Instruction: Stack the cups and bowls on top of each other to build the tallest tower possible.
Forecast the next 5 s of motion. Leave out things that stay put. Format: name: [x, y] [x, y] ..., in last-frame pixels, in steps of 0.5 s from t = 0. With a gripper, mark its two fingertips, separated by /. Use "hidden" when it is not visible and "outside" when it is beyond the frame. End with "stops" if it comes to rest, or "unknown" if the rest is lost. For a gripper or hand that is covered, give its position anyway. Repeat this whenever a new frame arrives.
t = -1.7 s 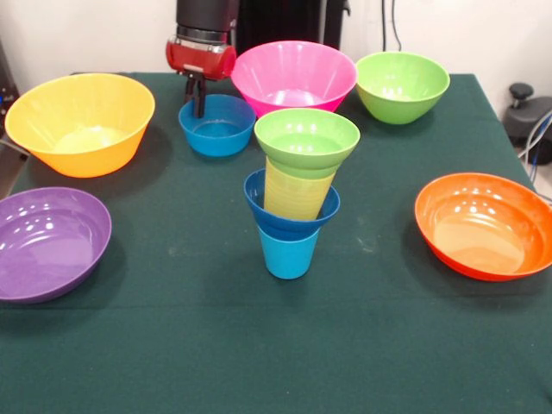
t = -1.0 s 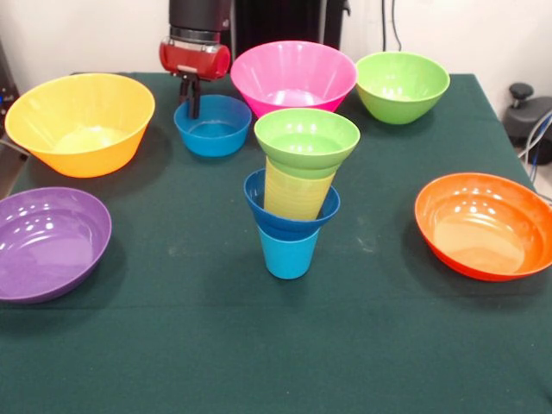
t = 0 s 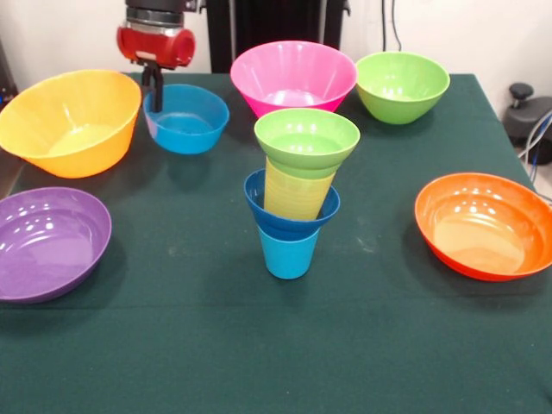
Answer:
translucent blue bowl: [185, 119] [167, 109] [161, 103] [162, 85] [143, 49] [130, 24] [229, 7] [308, 1] [321, 6] [303, 40] [276, 69]
gripper: [153, 110]/[153, 110] [133, 100]/[133, 100] [120, 90]/[120, 90] [125, 77]/[125, 77] [102, 38]/[102, 38] [78, 8]/[78, 8] outside outside outside [228, 28]/[228, 28] [205, 56]/[205, 56]

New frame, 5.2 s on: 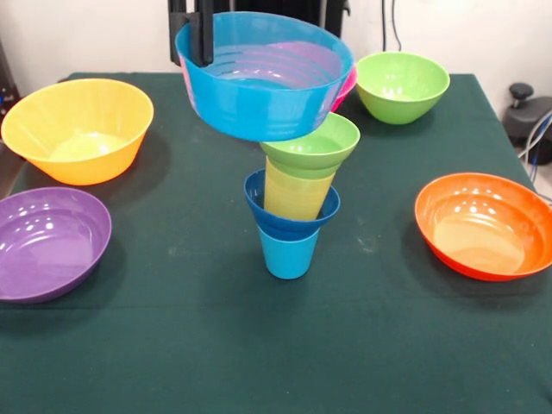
translucent blue bowl: [264, 77] [263, 85] [283, 90] [312, 92] [342, 93] [357, 91] [349, 84] [325, 80] [303, 80] stops
gripper: [194, 60]/[194, 60] [194, 68]/[194, 68] [216, 75]/[216, 75] [250, 81]/[250, 81] [286, 83]/[286, 83] [298, 82]/[298, 82] [294, 73]/[294, 73] [265, 70]/[265, 70] [245, 70]/[245, 70] [239, 70]/[239, 70] [243, 73]/[243, 73]

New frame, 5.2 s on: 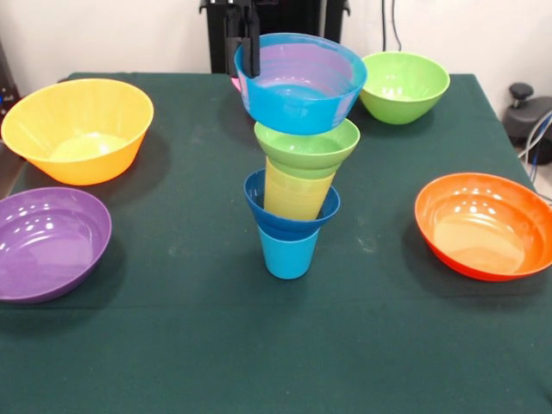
translucent blue bowl: [300, 84] [301, 85] [309, 85] [311, 86] [312, 87] [314, 96] [316, 104] stops
gripper: [245, 74]/[245, 74] [244, 75]/[244, 75] [251, 75]/[251, 75] [252, 75]/[252, 75] [251, 76]/[251, 76] [255, 87]/[255, 87] [258, 95]/[258, 95] [262, 97]/[262, 97] [263, 95]/[263, 95] stops

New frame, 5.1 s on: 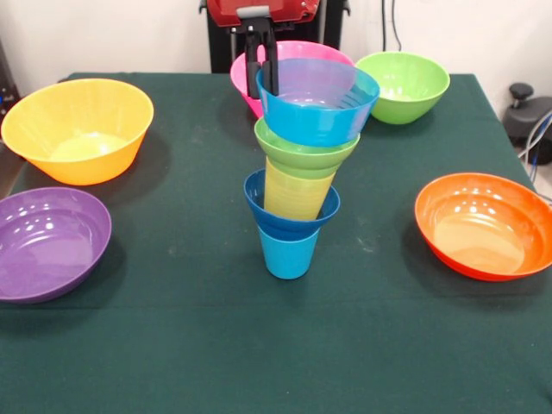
translucent blue bowl: [317, 102] [292, 102] [279, 103] [289, 104] [297, 104] [311, 104] [330, 103] [330, 103] [328, 103] [324, 103] [315, 104]
gripper: [264, 94]/[264, 94] [234, 93]/[234, 93] [226, 94]/[226, 94] [236, 95]/[236, 95] [244, 96]/[244, 96] [256, 96]/[256, 96] [277, 95]/[277, 95] [279, 95]/[279, 95] [273, 95]/[273, 95] [269, 95]/[269, 95] [265, 94]/[265, 94]

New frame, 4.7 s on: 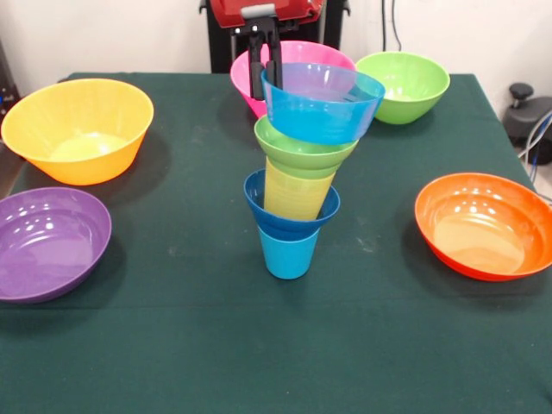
translucent blue bowl: [323, 103] [310, 105] [291, 116] [291, 122] [292, 122] [294, 120] [293, 110] [280, 106] [292, 107] [321, 127] [353, 135]
small green bowl: [307, 143] [307, 143] [306, 142] [294, 141] [295, 141] [296, 140] [296, 132] [286, 129] [296, 135] [316, 144] [340, 151]
yellow cup: [298, 188] [298, 188] [298, 188] [293, 188] [294, 188] [294, 187] [294, 183] [292, 183] [296, 185] [303, 185] [312, 187]
gripper: [269, 94]/[269, 94] [258, 96]/[258, 96] [241, 108]/[241, 108] [242, 114]/[242, 114] [243, 114]/[243, 114] [259, 113]/[229, 114] [260, 112]/[228, 113] [261, 104]/[227, 106] [278, 92]/[241, 96] [318, 102]/[278, 107] [301, 126]/[299, 126]

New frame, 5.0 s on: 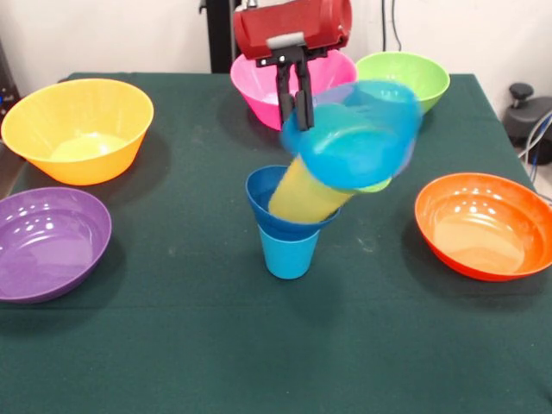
translucent blue bowl: [353, 135] [332, 145] [299, 147] [297, 141] [298, 132] [300, 123] [303, 123] [311, 117] [324, 110] [336, 111] [336, 116]
small green bowl: [340, 151] [314, 145] [303, 156] [305, 148] [317, 148] stops
yellow cup: [312, 187] [300, 190] stops
gripper: [299, 127]/[299, 127] [274, 135]/[274, 135] [243, 134]/[243, 134] [240, 129]/[240, 129] [240, 116]/[240, 116] [242, 109]/[242, 109] [244, 109]/[244, 109] [249, 102]/[249, 102] [268, 95]/[268, 95] [282, 96]/[282, 96] [274, 113]/[274, 113]

